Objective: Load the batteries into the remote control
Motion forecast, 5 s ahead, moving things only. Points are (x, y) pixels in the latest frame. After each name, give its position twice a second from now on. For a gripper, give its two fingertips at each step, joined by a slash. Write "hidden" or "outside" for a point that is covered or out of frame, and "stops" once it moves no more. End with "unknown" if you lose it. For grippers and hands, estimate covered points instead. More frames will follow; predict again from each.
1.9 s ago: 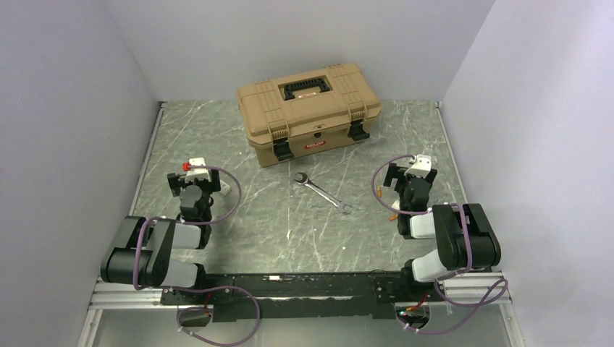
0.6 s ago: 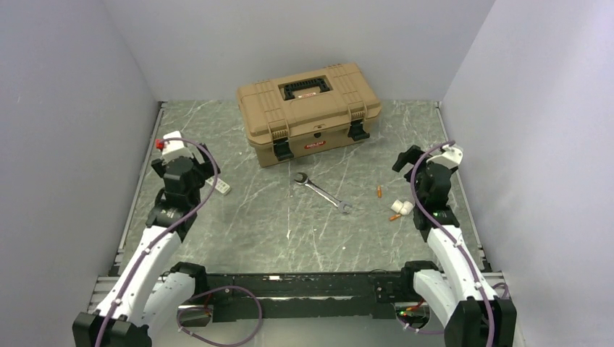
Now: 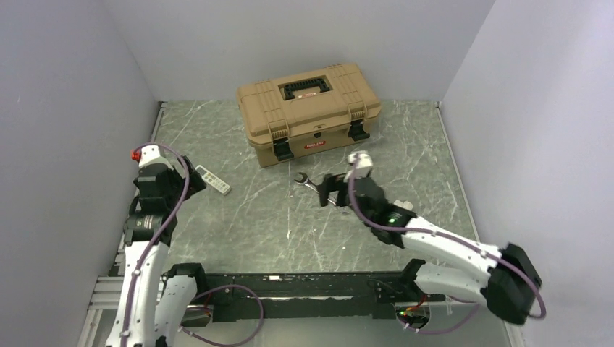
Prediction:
white remote control: (213, 179) (213, 179) (213, 179) (213, 179) (213, 179) (219, 185) (241, 218) (283, 211) (287, 215) (284, 217) (280, 218)
robot's left gripper: (169, 189)/(197, 175) (164, 194)/(191, 179) (155, 196)/(183, 180) (154, 197)/(181, 180) (153, 198)/(180, 181) (153, 198)/(180, 181) (164, 193)/(191, 179) (230, 195)/(250, 191) (260, 208)/(279, 201) (266, 202)/(276, 196) (270, 200)/(274, 197)
robot's right gripper: (317, 186)/(343, 180) (231, 204)/(252, 186) (210, 198)/(228, 180) (215, 195)/(232, 178) (219, 192)/(231, 181) (229, 197)/(235, 190) (252, 231)/(259, 223) (292, 229)/(301, 224) (299, 232)/(308, 227) (288, 237)/(298, 231) (285, 235)/(294, 229)

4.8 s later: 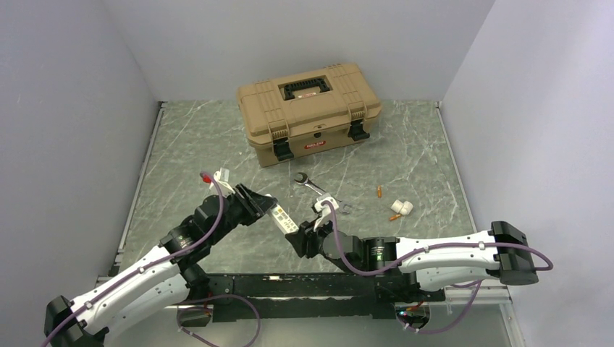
white remote control: (281, 218) (278, 218) (275, 219) (275, 216) (276, 211) (278, 207) (281, 202) (283, 197) (284, 195) (283, 198) (282, 203)
robot's left gripper: (268, 202)/(275, 198) (269, 199)/(272, 196) (263, 203)/(266, 202) (269, 191)/(271, 191) (272, 189)/(273, 189) (270, 190)/(271, 191) (268, 190)/(271, 191) (264, 187)/(274, 182) (266, 193)/(281, 182) stops
robot's right gripper: (287, 234)/(296, 228) (281, 235)/(294, 227) (279, 222)/(296, 210) (286, 236)/(293, 224) (282, 238)/(287, 229) (281, 234)/(283, 231) (282, 230)/(283, 227) (291, 215)/(296, 212) (297, 211)/(303, 207) (292, 213)/(297, 209) (284, 219)/(288, 214)

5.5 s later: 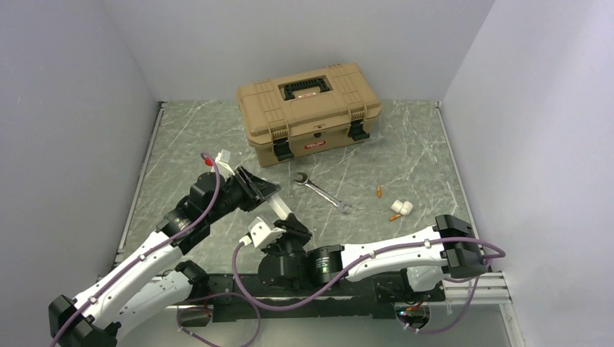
white battery cover: (289, 220) hidden (296, 231) (294, 229) (293, 228) stops
robot's left gripper: (274, 191)/(279, 186) (276, 197)/(278, 195) (279, 202)/(281, 201) (284, 200)/(285, 199) (286, 200)/(287, 199) (283, 201)/(285, 199) (278, 202)/(283, 197) stops
robot's right gripper: (284, 219)/(289, 214) (268, 237)/(286, 218) (300, 231)/(323, 210) (284, 236)/(306, 216) (282, 241)/(299, 224) (287, 236)/(296, 228) stops

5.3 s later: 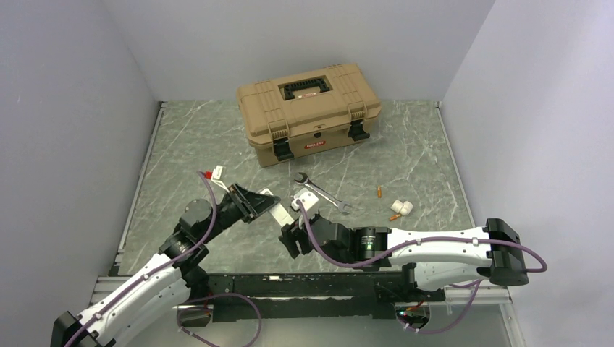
white battery cover: (289, 225) (286, 227) (290, 221) (290, 219) (288, 221) (289, 220) (296, 213) stops
robot's left gripper: (276, 198)/(278, 197) (268, 197)/(270, 196) (269, 193)/(269, 191) (268, 192)/(268, 191) (267, 194)/(267, 193) (266, 193)/(264, 192) (269, 197)/(266, 196) (272, 200)/(271, 199) (273, 201)/(272, 200) (274, 201)/(273, 201) (270, 196)/(272, 196)
robot's right gripper: (280, 236)/(295, 222) (286, 220)/(307, 209) (296, 219)/(315, 220) (288, 218)/(305, 221) (285, 223)/(294, 222) (284, 220)/(287, 220) (296, 212)/(298, 212) (295, 219)/(297, 218) (296, 217)/(297, 216) (297, 218)/(306, 215) (293, 217)/(307, 215)

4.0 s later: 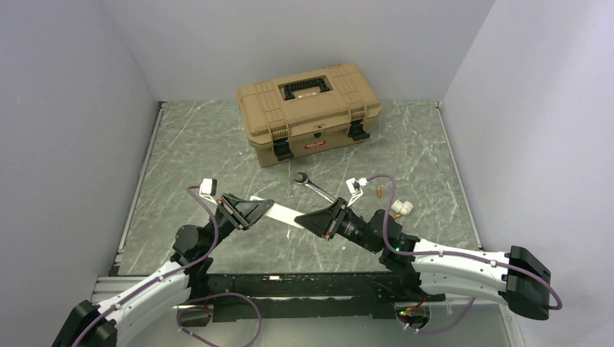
white remote control: (278, 212) (278, 210) (278, 208) (278, 208) (276, 207) (276, 206) (277, 208) (278, 211) (275, 207) (271, 207) (265, 209)
white battery cover: (295, 219) (294, 217) (294, 216) (294, 215) (293, 213) (293, 214) (294, 216) (294, 218) (298, 216) (302, 218) (309, 225)
robot's left gripper: (273, 200)/(272, 200) (273, 201)/(273, 201) (271, 196)/(272, 196) (271, 197)/(273, 197) (270, 195)/(272, 196) (269, 194)/(271, 195) (270, 195)/(272, 196) (271, 197)/(273, 197) (268, 195)/(269, 195) (267, 195)/(269, 195) (258, 199)/(261, 198)
robot's right gripper: (296, 217)/(297, 216) (298, 218)/(307, 215) (292, 218)/(306, 216) (290, 216)/(299, 215) (290, 214)/(296, 214) (292, 214)/(297, 213) (295, 215)/(299, 214) (297, 217)/(300, 217) (303, 218)/(303, 218) (307, 218)/(307, 218) (316, 223)/(316, 223)

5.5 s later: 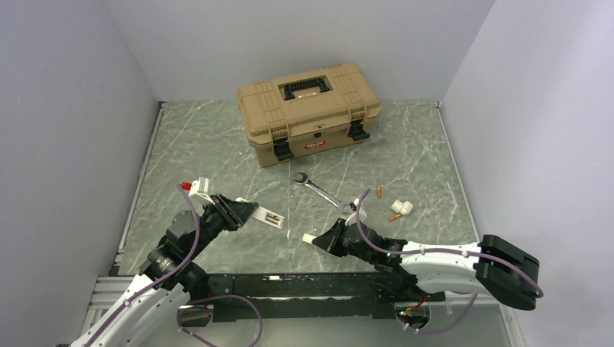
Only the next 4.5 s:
white remote control: (260, 213) (260, 213) (260, 213) (261, 213) (263, 213) (264, 213) (263, 213) (264, 214) (270, 219) (278, 230)
orange battery: (379, 192) (379, 192) (379, 192) hidden hidden hidden hidden hidden hidden (321, 219)
robot's left gripper: (253, 203)/(256, 202) (252, 203)/(256, 202) (252, 203)/(256, 202) (254, 203)/(257, 202) (256, 203)/(260, 203) (257, 202)/(260, 202) (256, 202)/(260, 202) (255, 201)/(258, 201) (265, 207)/(267, 208) (276, 218)/(277, 219)
robot's right gripper: (313, 240)/(314, 241) (311, 240)/(315, 242) (315, 235)/(330, 240) (346, 184)/(363, 189) (377, 191)/(389, 194) (376, 193)/(385, 196) (375, 192)/(381, 194) (376, 193)/(376, 193) (360, 186)/(361, 186) (327, 217)/(328, 217)

